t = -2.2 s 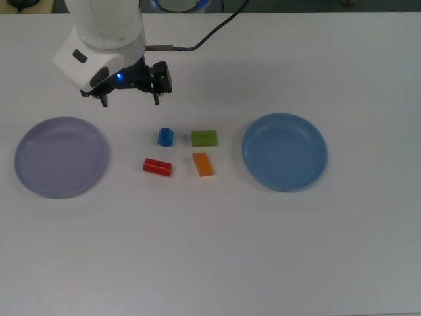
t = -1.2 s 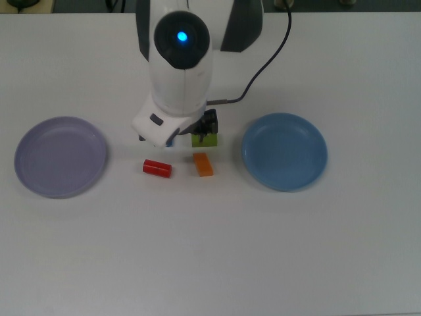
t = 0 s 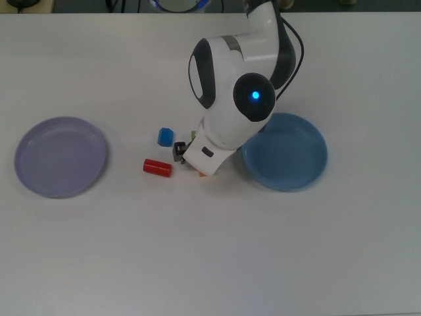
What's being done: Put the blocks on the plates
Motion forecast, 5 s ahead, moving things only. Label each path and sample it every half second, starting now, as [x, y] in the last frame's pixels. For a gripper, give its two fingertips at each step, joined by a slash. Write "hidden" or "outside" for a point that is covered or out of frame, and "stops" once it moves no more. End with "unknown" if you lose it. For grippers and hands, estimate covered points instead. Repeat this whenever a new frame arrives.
orange block: [203, 165] [200, 166] [207, 163] [248, 153] [269, 157] [273, 160] stops
gripper: [184, 160]/[211, 157] [191, 160]/[203, 158] [189, 156]/[202, 155] [242, 145]/[255, 143] [258, 156]/[269, 153] [262, 155]/[285, 149] [197, 137]/[235, 136] [176, 138]/[213, 138] [180, 137]/[215, 137] [184, 137]/[220, 136] [186, 135]/[222, 132]

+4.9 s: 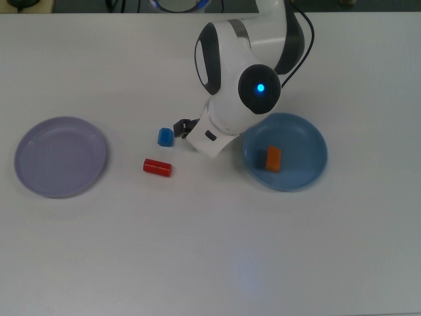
green block: hidden hidden [209, 142] [210, 142] hidden [240, 137] [284, 134] [285, 147] stops
gripper: [185, 135]/[220, 133] [187, 135]/[223, 132] [194, 135]/[229, 131] [197, 141]/[225, 137] [198, 143]/[223, 140] [222, 135]/[249, 131] [279, 134]/[303, 128] [269, 143]/[295, 137] [240, 136]/[276, 133] [149, 144]/[189, 148] [148, 164]/[187, 167]

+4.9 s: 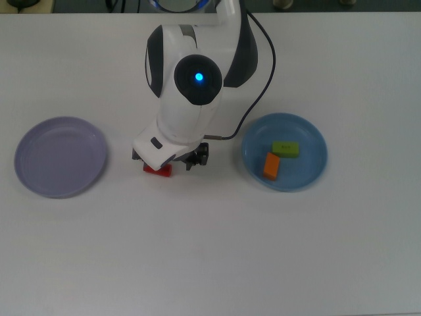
red cylinder block: [158, 167] [158, 167] [158, 167] [146, 168] [106, 166] [68, 163] [72, 167] stops
gripper: [148, 163]/[187, 167] [145, 163]/[183, 166] [139, 164]/[176, 167] [140, 165]/[167, 168] [87, 159]/[117, 165] [55, 156]/[85, 163] [43, 152]/[83, 162] [77, 134]/[118, 140] [133, 131]/[171, 131] [145, 133]/[178, 131] [156, 133]/[172, 132]

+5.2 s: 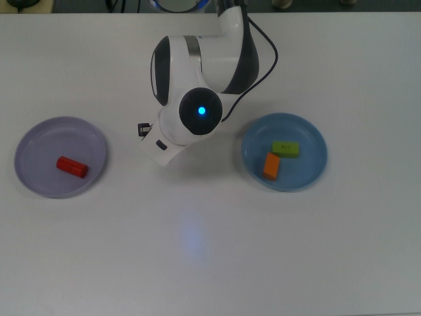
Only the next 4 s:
blue cube block: hidden [141, 136] [87, 141] [72, 146] [75, 147] stops
gripper: [156, 134]/[171, 133] [133, 130]/[149, 131] [67, 134]/[84, 137] [66, 139]/[83, 142] [49, 136]/[89, 143] [82, 126]/[128, 131] [89, 122]/[135, 126] [96, 123]/[142, 126] [98, 123]/[144, 127]

